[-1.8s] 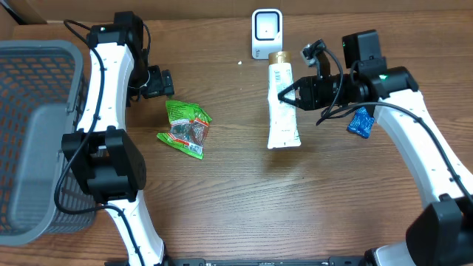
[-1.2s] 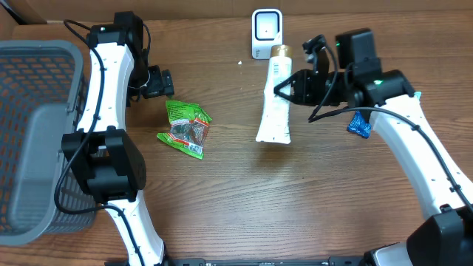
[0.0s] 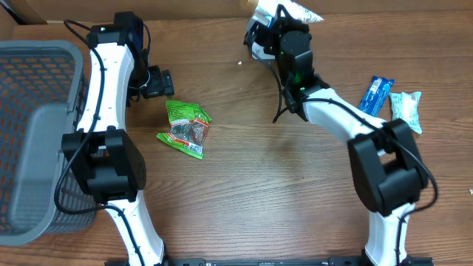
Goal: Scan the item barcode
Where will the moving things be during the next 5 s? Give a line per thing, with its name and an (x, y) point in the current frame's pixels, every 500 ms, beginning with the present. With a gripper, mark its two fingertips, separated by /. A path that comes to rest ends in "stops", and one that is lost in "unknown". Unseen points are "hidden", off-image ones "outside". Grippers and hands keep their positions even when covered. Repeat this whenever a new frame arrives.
white tube with gold cap: (285, 10) (291, 15) (284, 16) (284, 12) (284, 8) (330, 86) (365, 110) (385, 122) (391, 126) stops
robot's right gripper: (280, 12)/(281, 11) (289, 16)/(289, 15) (281, 19)/(282, 18) (281, 19)/(282, 18) (286, 28)/(287, 27) (332, 82)/(334, 82) (370, 105)/(372, 106) (363, 97)/(386, 108) (268, 73)/(286, 78) (207, 104)/(226, 104) (198, 115)/(216, 113)

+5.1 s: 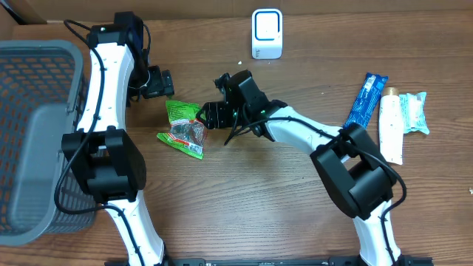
green snack bag: (186, 129) (189, 129) (213, 127) (242, 126) (246, 131) (255, 132) (266, 133) (276, 133) (277, 134) (275, 133) (279, 113)
robot's right gripper: (198, 118)/(216, 116) (202, 127)/(204, 127) (233, 127)/(233, 127) (253, 140)/(272, 141) (262, 115)/(286, 100) (255, 129)/(270, 112) (269, 128)/(283, 122) (290, 151)/(315, 148) (281, 122)/(309, 113) (276, 133)/(295, 124) (276, 142)/(276, 142)

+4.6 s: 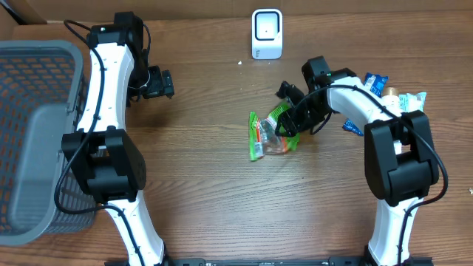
green snack bag: (274, 133) (280, 109) (287, 84) (290, 50) (293, 15) hidden (285, 4) (274, 6) (269, 4) (265, 3) (263, 2)
robot's right gripper: (278, 135)/(289, 129) (274, 135)/(274, 135) (299, 88)/(299, 88) (319, 65)/(319, 65) (301, 22)/(301, 22) (288, 4)/(288, 4) (286, 2)/(286, 2) (283, 6)/(283, 6) (277, 2)/(277, 2) (272, 3)/(272, 3) (270, 0)/outside

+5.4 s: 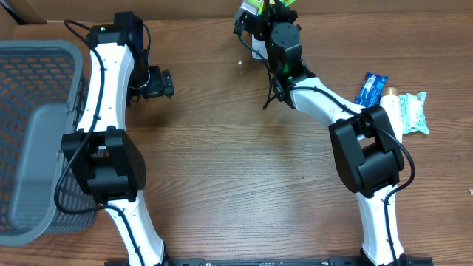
green snack bag: (268, 1) (268, 1) (264, 4) (263, 3) (261, 28) (259, 71) (360, 74) (387, 105) (387, 117) stops
robot's right gripper: outside outside (272, 6)/(272, 6) outside (245, 30)/(245, 30) (267, 71)/(267, 71) (381, 71)/(381, 72) (391, 99)/(410, 128) (396, 78)/(418, 111) (391, 118)/(417, 147) (382, 129)/(427, 124)

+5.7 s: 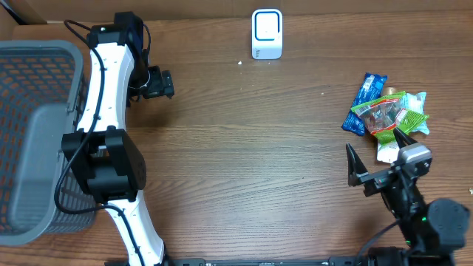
robot's left gripper: (132, 105)/(167, 97) (132, 105)/(167, 97) (132, 105)/(167, 97) (132, 105)/(167, 97) (132, 105)/(167, 97) (134, 87)/(168, 76) (142, 140)/(176, 132) (138, 150)/(174, 145) (140, 154)/(178, 154) (139, 153)/(179, 158) (139, 153)/(179, 158)
robot's right gripper: (348, 144)/(392, 129) (338, 152)/(379, 140) (334, 157)/(373, 145) stops

